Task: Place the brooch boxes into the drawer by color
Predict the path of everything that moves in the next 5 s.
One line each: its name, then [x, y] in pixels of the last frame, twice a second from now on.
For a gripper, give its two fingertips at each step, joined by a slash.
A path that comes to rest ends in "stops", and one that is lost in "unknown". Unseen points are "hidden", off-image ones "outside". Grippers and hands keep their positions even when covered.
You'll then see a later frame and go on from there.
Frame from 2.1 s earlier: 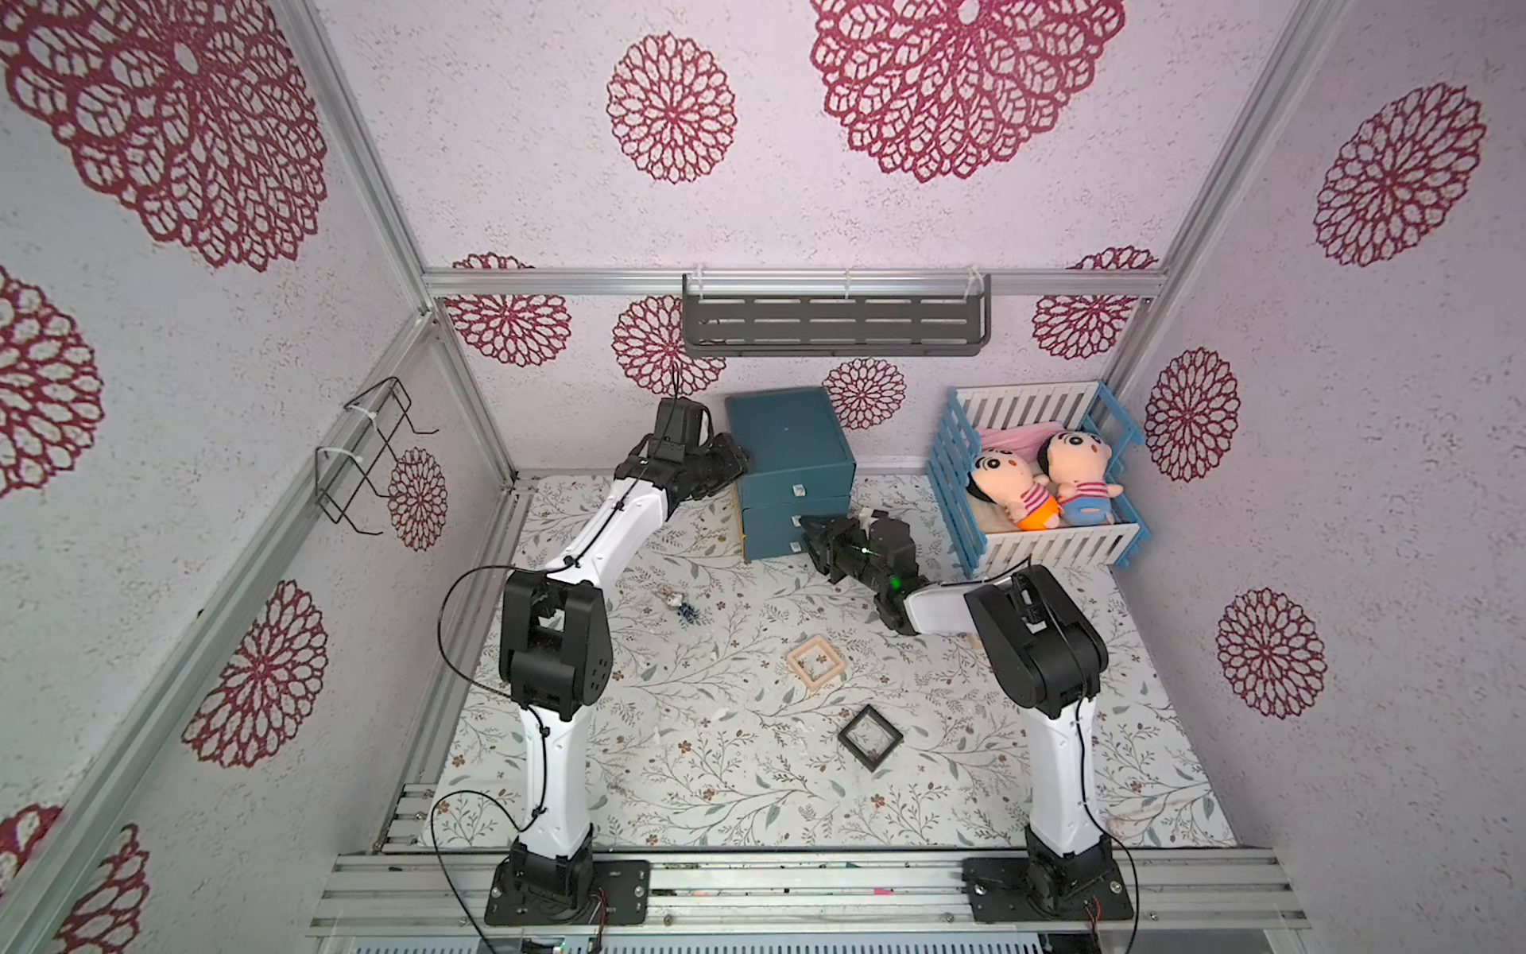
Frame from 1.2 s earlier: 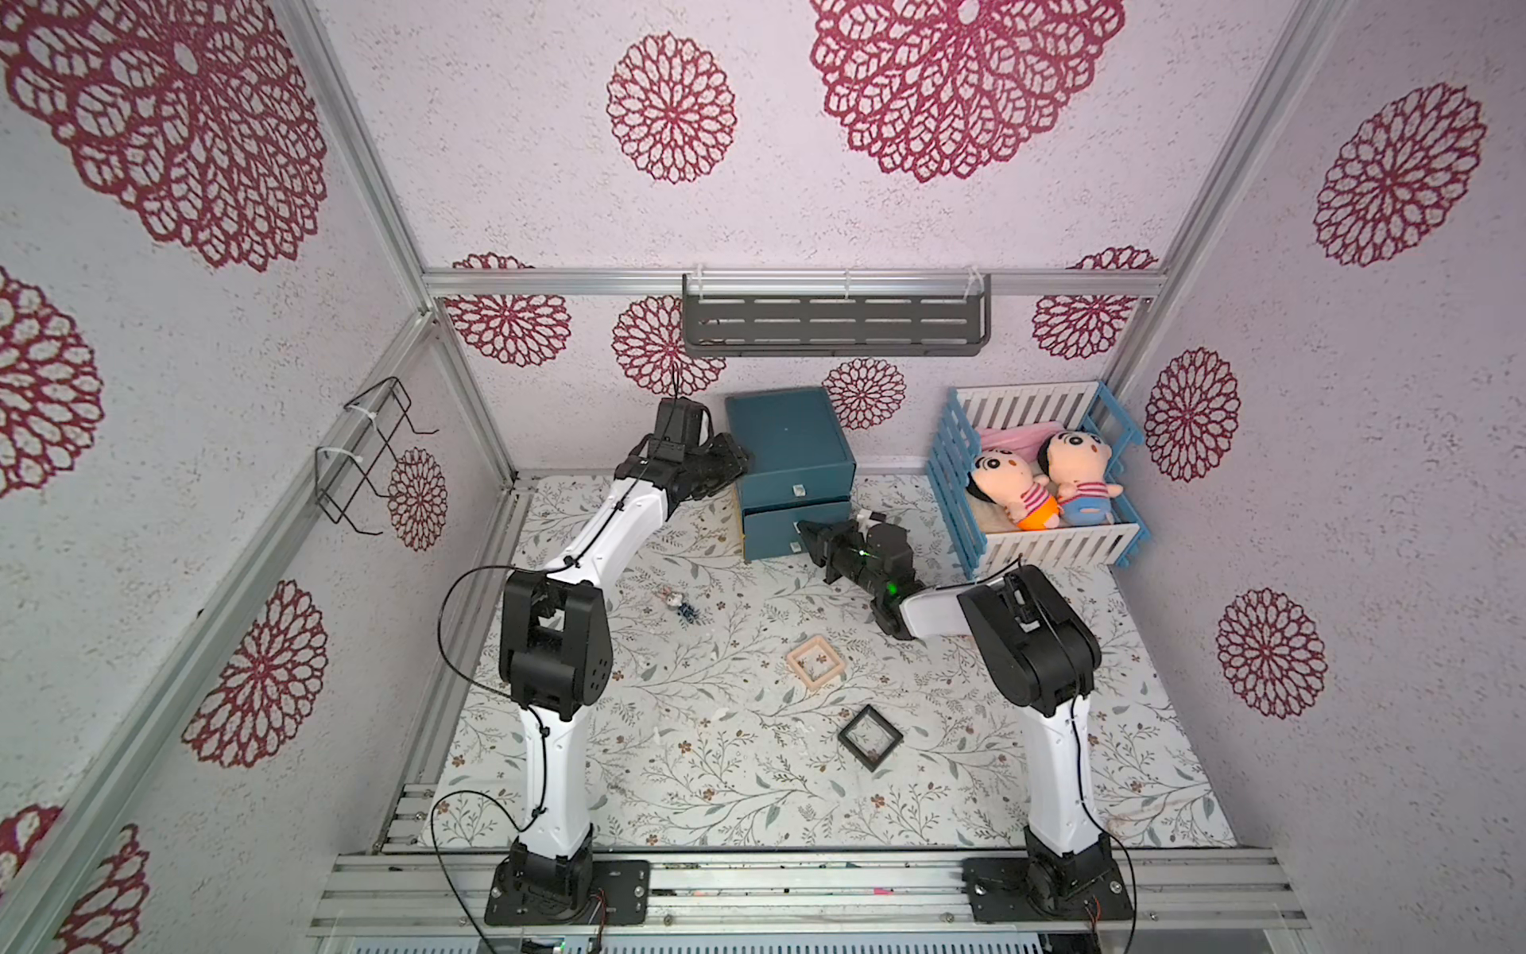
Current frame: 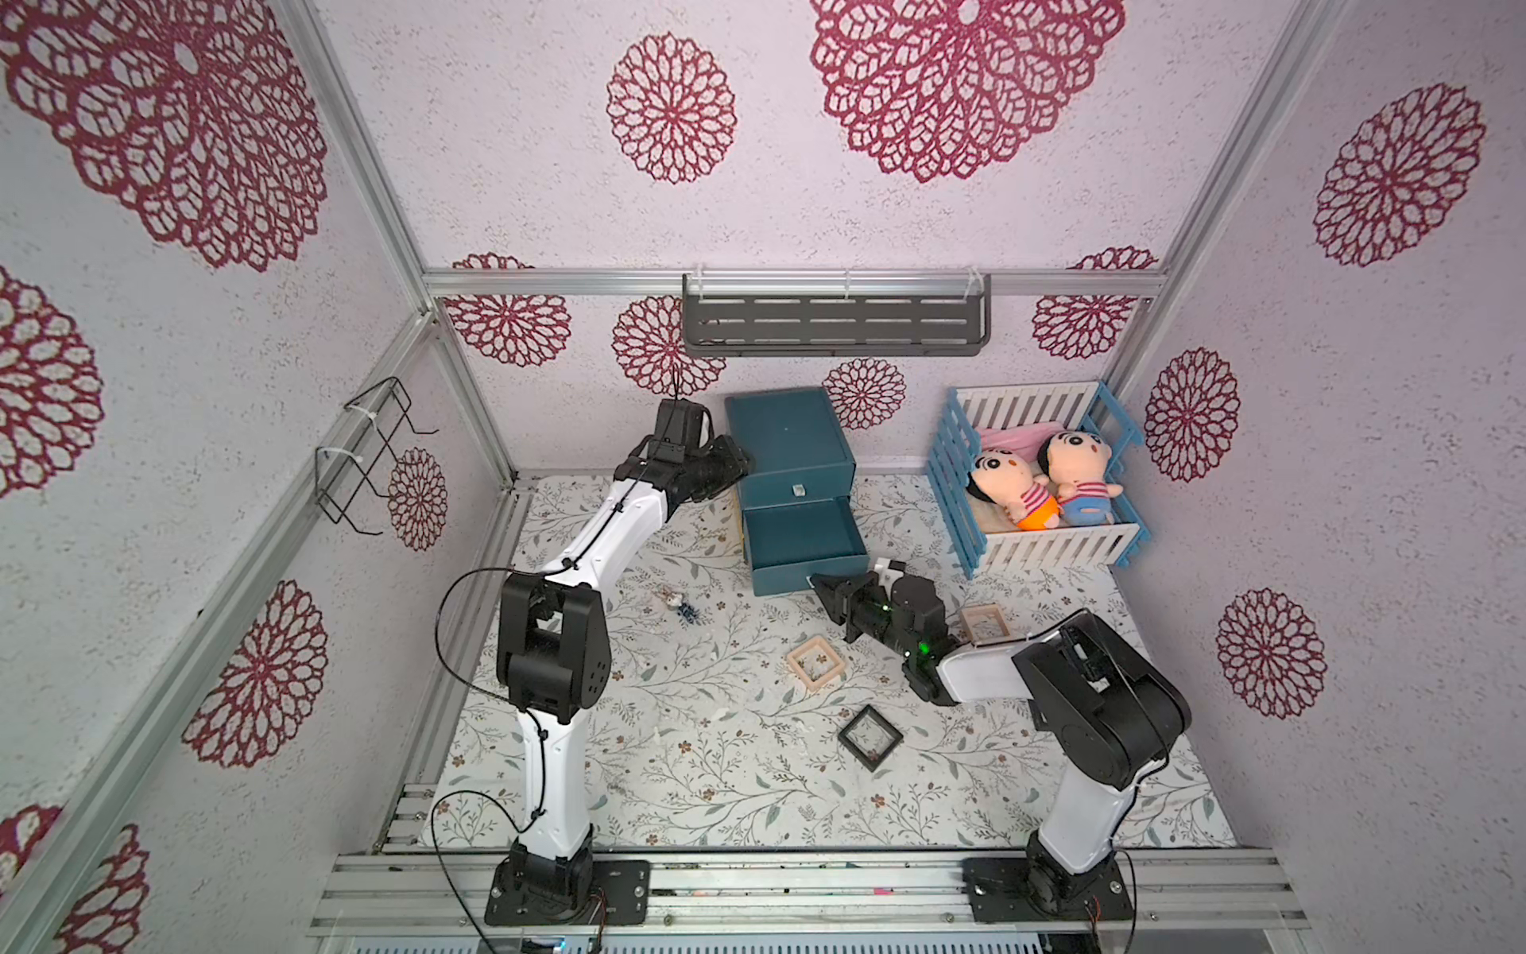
peach square brooch box: [815, 663] [815, 663] [815, 663] [815, 663] [815, 663] [815, 663] [815, 663] [815, 663] [813, 659] [799, 634] [775, 563]
robot's left gripper: [736, 471]/[754, 459] [730, 477]/[753, 461] [721, 486]/[748, 471] [731, 609]/[761, 606] [733, 666]/[767, 668] [723, 678]/[758, 679] [712, 679]/[747, 678] [708, 676]/[744, 674] [708, 675]/[743, 674] [709, 660]/[745, 657] [698, 619]/[732, 611]
robot's right gripper: [812, 579]/[812, 581] [817, 562]/[821, 587] [838, 549]/[861, 570] [831, 611]/[870, 601] [814, 670]/[853, 642] [805, 688]/[843, 653] [796, 682]/[834, 647] [799, 679]/[834, 649] [800, 678]/[832, 651] [786, 651]/[824, 627] [760, 571]/[803, 559]

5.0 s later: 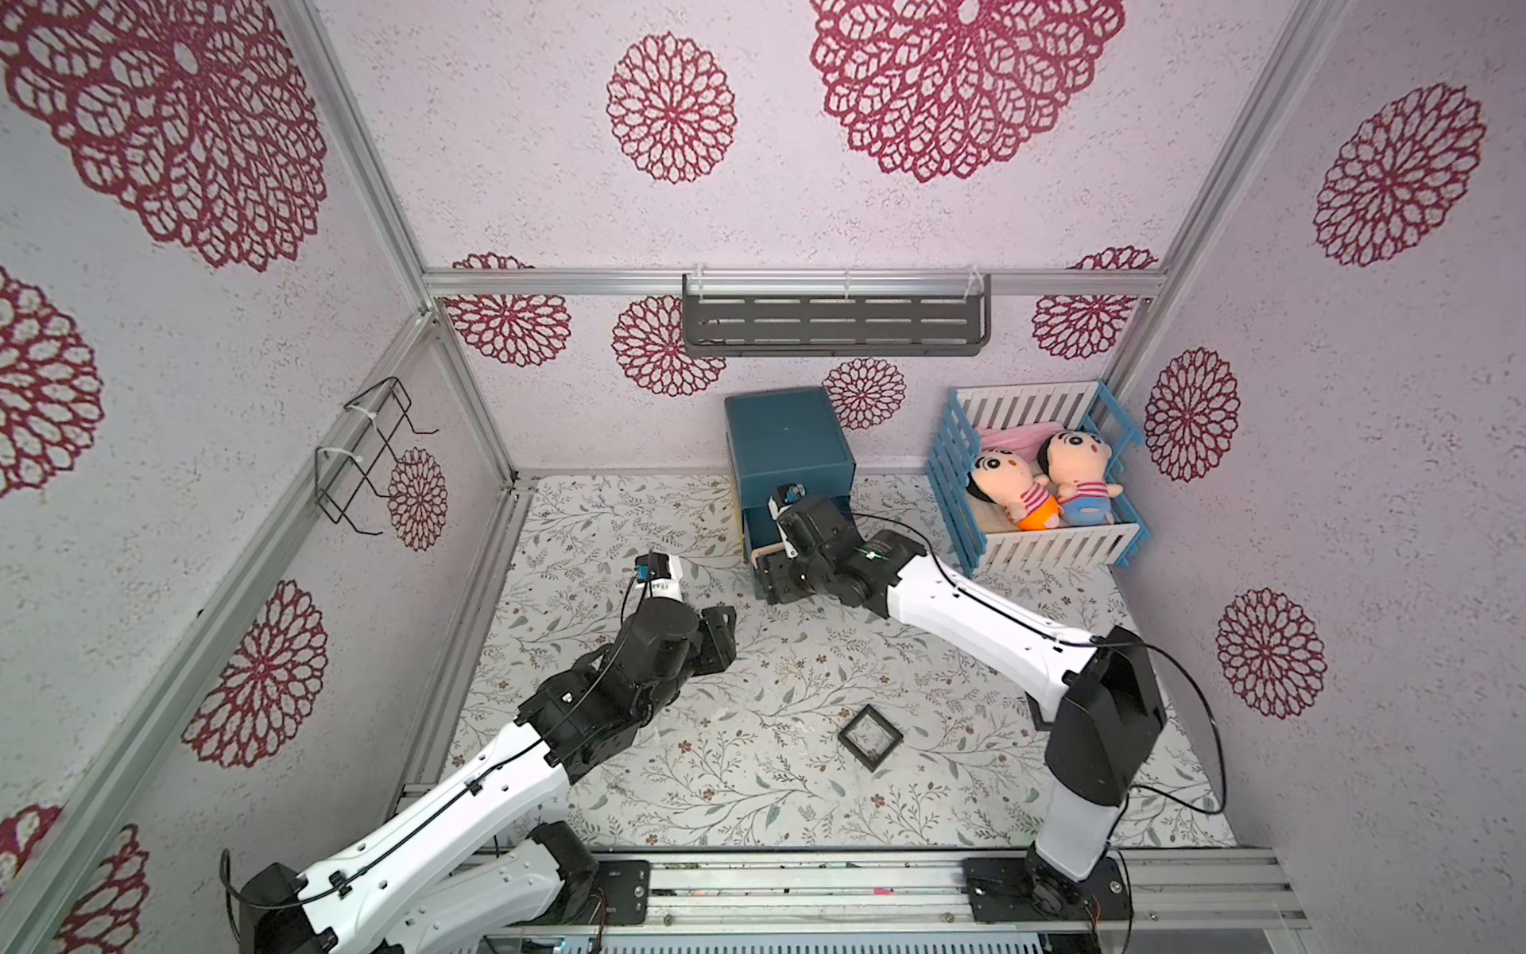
robot's left gripper: [698, 620]/[732, 612] [688, 596]/[722, 587] [692, 594]/[726, 586] [698, 595]/[731, 587] [703, 596]/[736, 589] [711, 589]/[744, 583] [783, 591]/[817, 596] [825, 597]/[857, 608] [842, 599]/[872, 614] stops
robot's right gripper: [760, 575]/[803, 562] [754, 540]/[795, 532] [763, 554]/[804, 547] [758, 559]/[798, 552] [755, 553]/[800, 546] [776, 532]/[823, 528] [917, 565]/[967, 581] [974, 581]/[1016, 620] [974, 589]/[1003, 640] [971, 604]/[997, 654] [969, 601]/[993, 649]

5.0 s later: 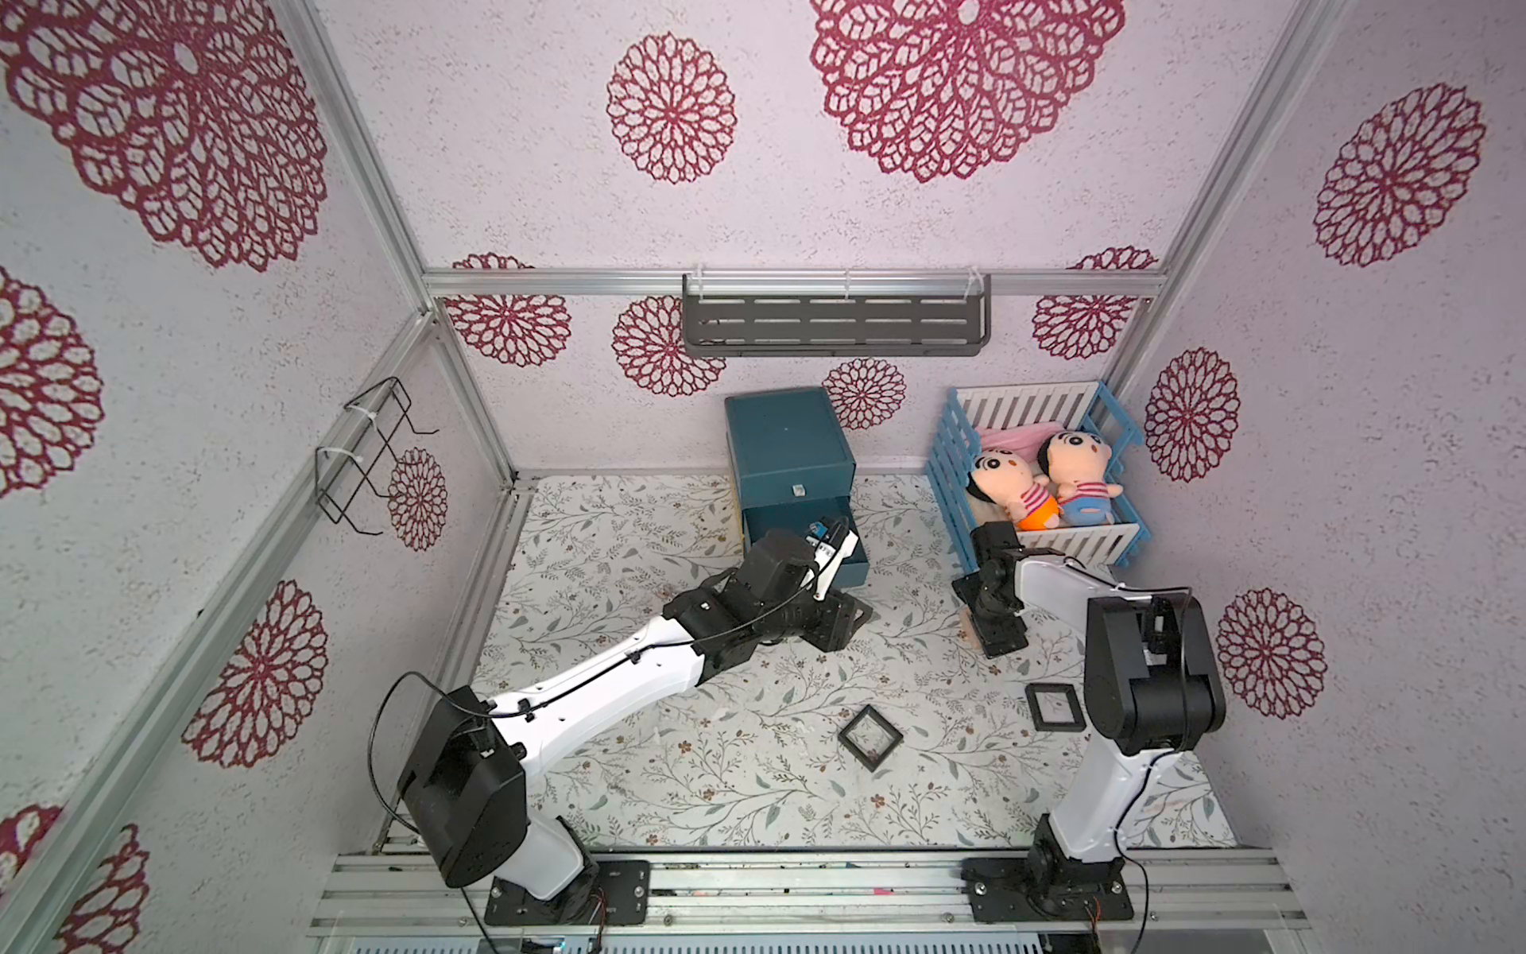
peach square brooch box: [985, 625] [985, 625] [985, 625] hidden hidden hidden hidden hidden hidden [820, 549] [820, 549]
robot's left gripper: [842, 599]/[871, 615] [842, 599]/[871, 615] [840, 598]/[870, 613] [817, 581]/[848, 592] [756, 569]/[789, 571] [734, 563]/[767, 561] [726, 568]/[759, 564] [727, 567]/[760, 563] [727, 567]/[761, 563] [724, 566]/[760, 561] [719, 553]/[755, 547]
robot's right gripper: [969, 602]/[992, 649] [971, 607]/[990, 647] [969, 606]/[989, 643] [944, 571]/[979, 600] [861, 532]/[905, 539] [818, 536]/[859, 534] [806, 539]/[846, 535] [804, 545]/[843, 540] [802, 549]/[841, 544] [796, 545]/[839, 539] [799, 520]/[848, 517]

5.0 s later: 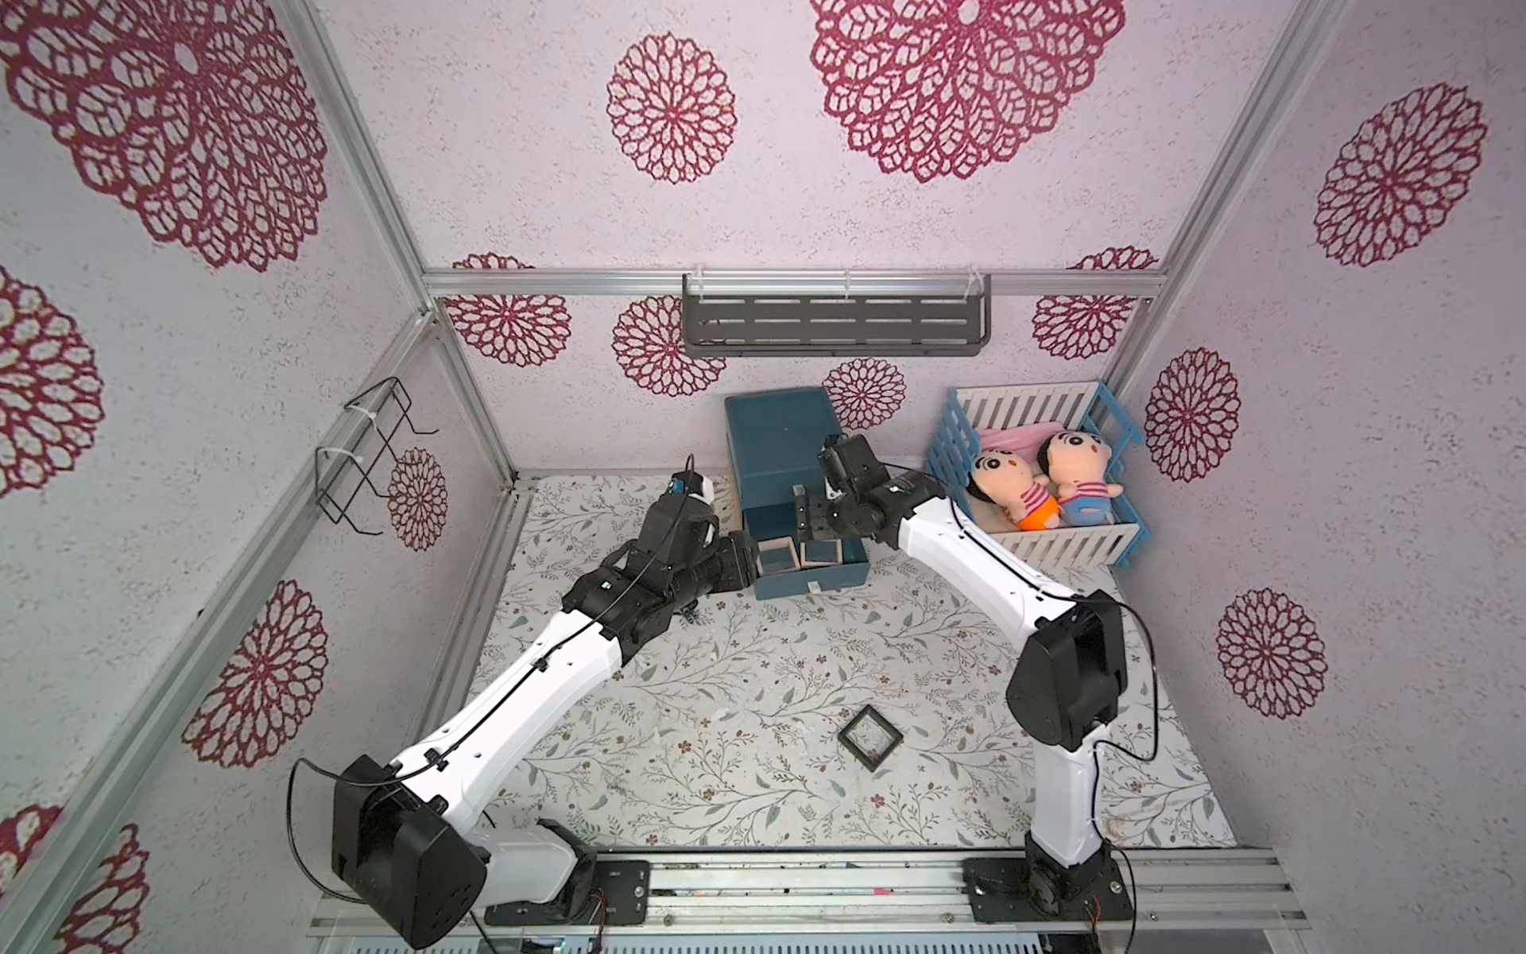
teal middle drawer: [804, 549] [804, 549] [804, 549] [804, 549] [804, 549] [804, 548] [802, 539] [797, 521] [794, 511] stops
robot's left gripper: [719, 553]/[755, 547] [703, 527]/[736, 516] [711, 489]/[738, 471] [729, 470]/[753, 453] stops
robot's right gripper: [799, 520]/[848, 517] [819, 555]/[855, 565] [823, 586]/[838, 610] [817, 579]/[820, 604] [816, 586]/[817, 606] [815, 589]/[815, 595] [813, 576]/[813, 577] [806, 546]/[806, 547] [800, 528]/[800, 528] [798, 524]/[798, 525] [808, 515]/[809, 548]

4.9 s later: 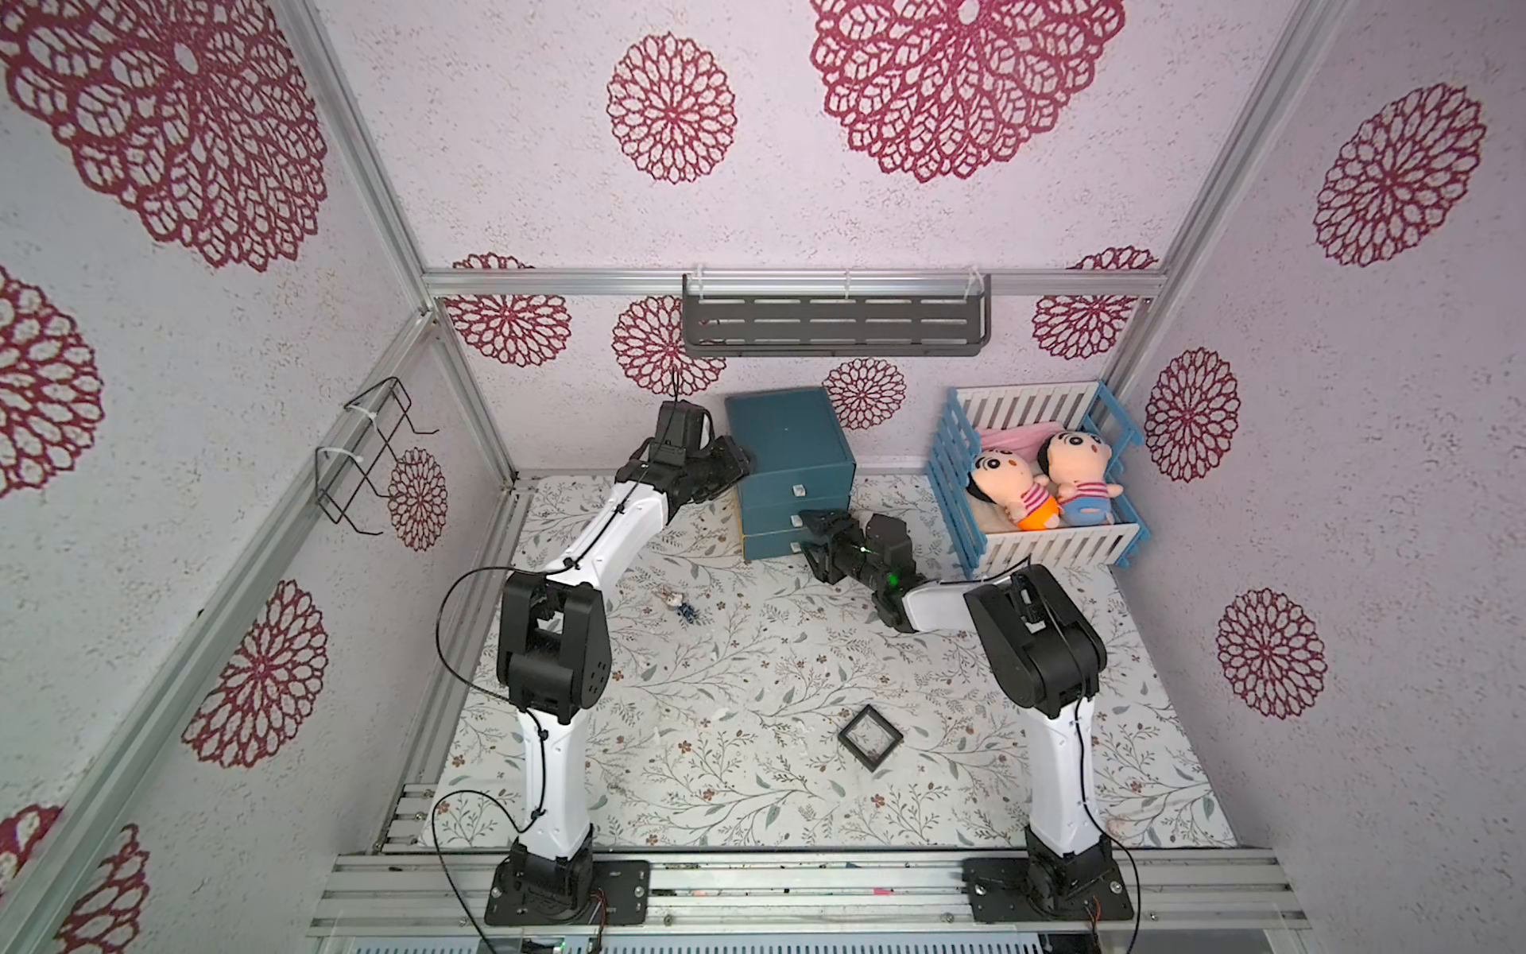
teal bottom drawer: [792, 532] [792, 532] [792, 532] [792, 532] [792, 532] [796, 546] [801, 563] stops
robot's left gripper: [736, 472]/[755, 459] [736, 472]/[755, 459] [736, 472]/[755, 459] [736, 472]/[755, 459] [736, 472]/[755, 459] [736, 472]/[755, 459] [736, 472]/[755, 459] [736, 472]/[755, 459] [723, 476]/[747, 461] [720, 543]/[750, 535] [712, 658]/[742, 661]
robot's right gripper: [802, 512]/[803, 542] [822, 543]/[823, 572] [801, 537]/[802, 557] [795, 540]/[795, 549] [794, 545]/[794, 546] [800, 569]/[800, 570] [808, 593]/[808, 594] [807, 598]/[808, 603] [812, 560]/[831, 599] [816, 601]/[871, 600] [824, 725]/[874, 697]

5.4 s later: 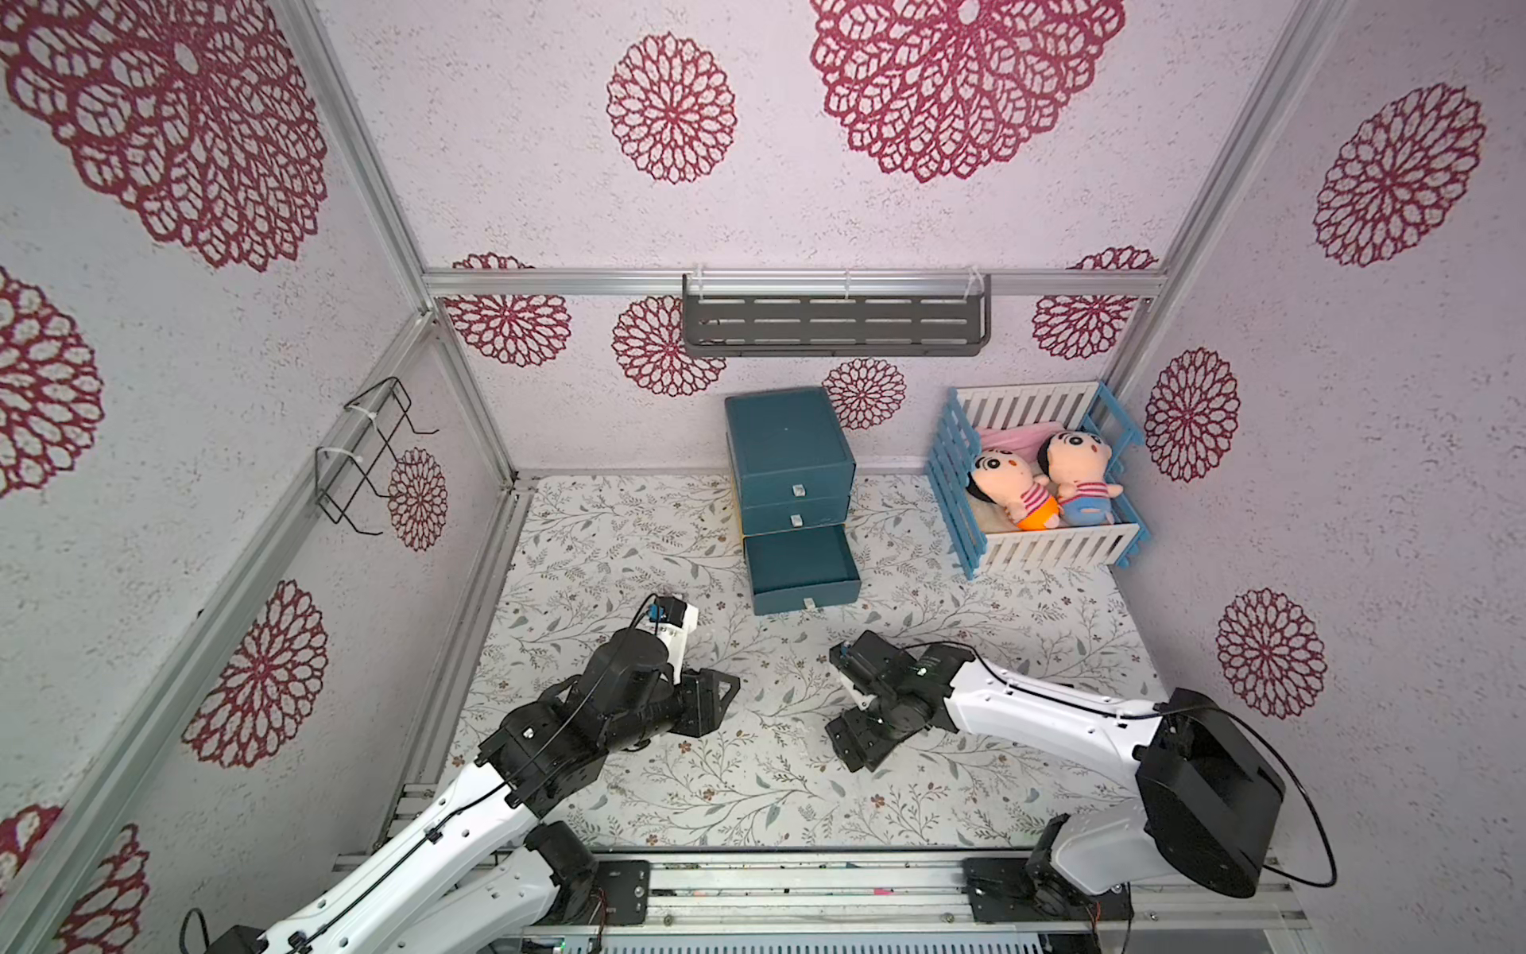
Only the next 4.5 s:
black square brooch box: [870, 737] [870, 737] [870, 737] [870, 737] [856, 692] [804, 611] [787, 585] [777, 570] stops
robot's left gripper: [709, 682]/[740, 685] [710, 683]/[740, 686] [711, 683]/[741, 686] [718, 687]/[746, 691] [721, 691]/[750, 694] [689, 650]/[719, 645] [684, 636]/[714, 630] [689, 633]/[719, 627] [694, 629]/[723, 622] [703, 632]/[732, 625]
robot's right gripper: [838, 753]/[888, 723] [851, 752]/[903, 723] [849, 755]/[893, 728] [850, 746]/[889, 724] [835, 699]/[875, 683] [782, 613]/[823, 603] [760, 567]/[801, 560] [761, 566]/[802, 563] [760, 573]/[799, 572] [757, 577]/[799, 577]

